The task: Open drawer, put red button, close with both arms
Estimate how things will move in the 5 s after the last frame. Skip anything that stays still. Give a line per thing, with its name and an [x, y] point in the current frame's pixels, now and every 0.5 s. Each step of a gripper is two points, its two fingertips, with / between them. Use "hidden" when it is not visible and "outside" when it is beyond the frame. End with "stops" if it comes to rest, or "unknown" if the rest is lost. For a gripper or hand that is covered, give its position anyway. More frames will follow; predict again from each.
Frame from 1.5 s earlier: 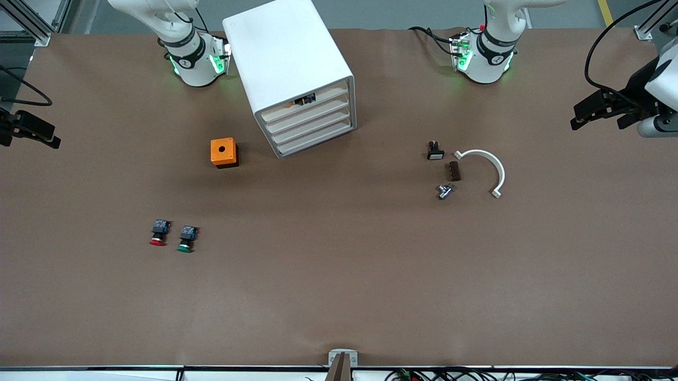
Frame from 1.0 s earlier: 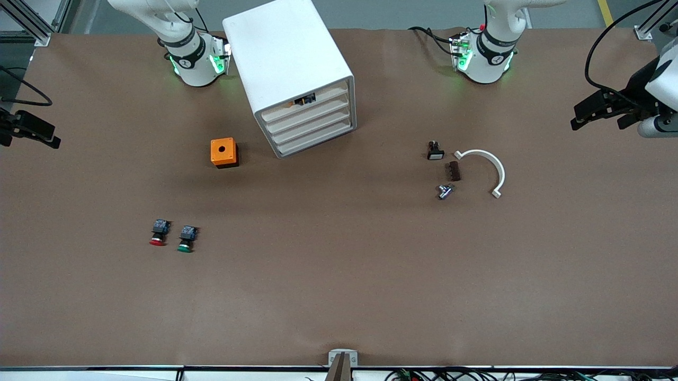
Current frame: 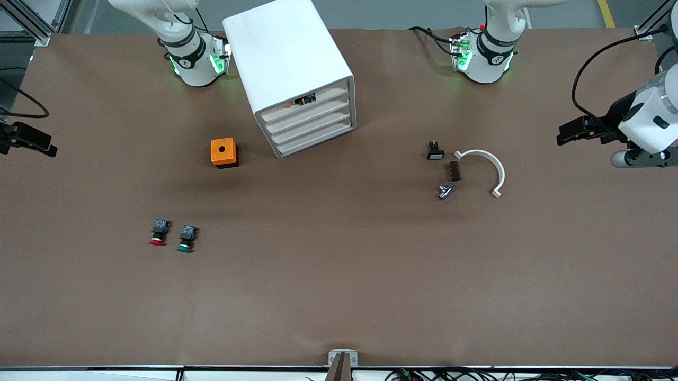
red push button: [160, 233] [160, 233] [160, 233] [160, 233] [160, 233] [160, 233] [160, 233] [160, 236] [165, 231] [176, 216] [189, 200]
white cabinet drawer: [293, 81] [293, 81] [293, 81] [293, 81] [293, 81] [293, 81] [293, 81] [293, 81] [294, 84] [299, 92] [304, 103]
robot's left gripper: [559, 142]/[599, 140] [528, 151]/[567, 149] [443, 162]/[472, 147] [381, 150]/[400, 126] [360, 145]/[367, 121] [346, 143]/[348, 124] [330, 121]/[331, 108] [324, 105]/[324, 97] [324, 102]/[324, 99] [326, 106]/[326, 103] [334, 121]/[334, 119]
robot's right gripper: [10, 151]/[54, 153] [58, 189]/[95, 190] [101, 212]/[132, 213] [132, 230]/[160, 232] [140, 232]/[167, 234] [146, 229]/[167, 231] [152, 229]/[164, 230] [154, 232]/[165, 233] [156, 228]/[168, 230] [167, 216]/[179, 219] [184, 196]/[196, 202]

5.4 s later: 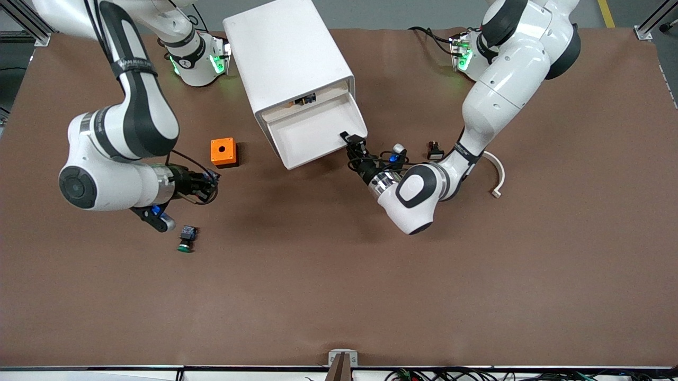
red push button: [209, 184] [235, 167] [276, 160] [306, 156] [325, 153] [325, 157] [326, 156] [326, 156] [326, 156] [326, 156] [322, 147]
white cabinet drawer: [311, 119] [318, 132] [318, 132] [318, 132] [318, 132] [318, 132] [318, 132] [318, 132] [318, 132] [318, 132] [314, 123]
robot's left gripper: [342, 136]/[342, 133] [350, 149]/[350, 145] [352, 154]/[352, 146] [351, 170]/[357, 147] [349, 177]/[363, 151] [351, 183]/[372, 159] [344, 194]/[367, 174] [345, 200]/[370, 183] [333, 192]/[359, 177] [325, 184]/[352, 171] [318, 169]/[345, 158]
robot's right gripper: [204, 176]/[215, 184] [231, 157]/[241, 167] [274, 150]/[282, 162] [308, 146]/[313, 159] [328, 143]/[332, 155] [325, 142]/[330, 162] [293, 155]/[301, 185] [223, 168]/[243, 195] [161, 186]/[189, 203] [103, 187]/[135, 197] [38, 169]/[75, 172]

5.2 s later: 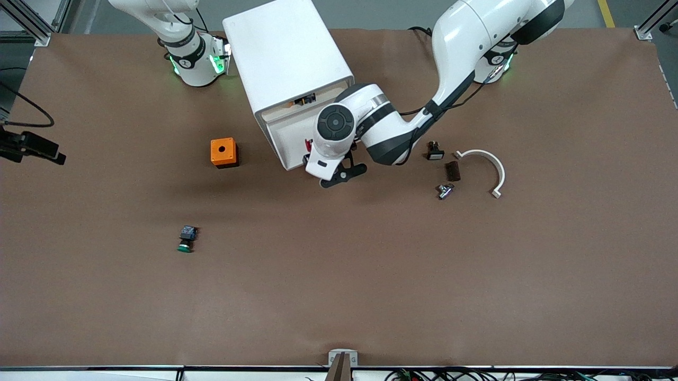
red push button: [319, 142] [313, 127] [307, 114] stops
white cabinet drawer: [311, 119] [304, 104] [297, 89] [294, 82] stops
robot's left gripper: [315, 164]/[342, 153] [308, 149]/[334, 137] [303, 137]/[328, 125] [300, 128]/[324, 115] [299, 129]/[324, 116] [300, 137]/[325, 123] [337, 154]/[365, 137] [415, 157]/[449, 144] [492, 142]/[531, 137] [550, 124]/[592, 123] [573, 138]/[614, 136]
robot's right gripper: [23, 159]/[63, 161] [24, 141]/[64, 143] [12, 136]/[55, 135] [5, 135]/[51, 134] [12, 147]/[57, 147] [16, 145]/[60, 145] [15, 144]/[59, 144] [20, 140]/[63, 142] [24, 140]/[67, 142] stops

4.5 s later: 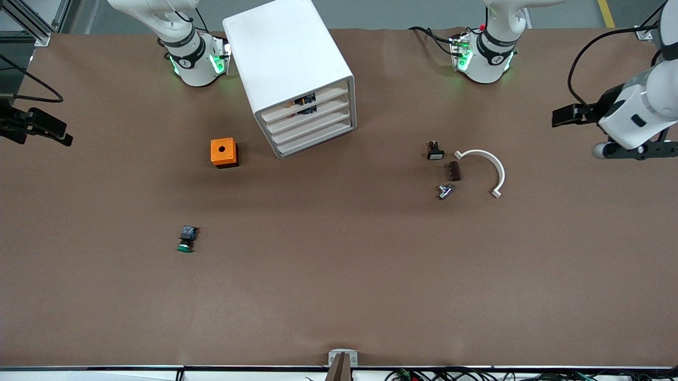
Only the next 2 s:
robot's left gripper: [554, 123]/[595, 122] [574, 140]/[615, 138] [586, 148]/[630, 146] stops

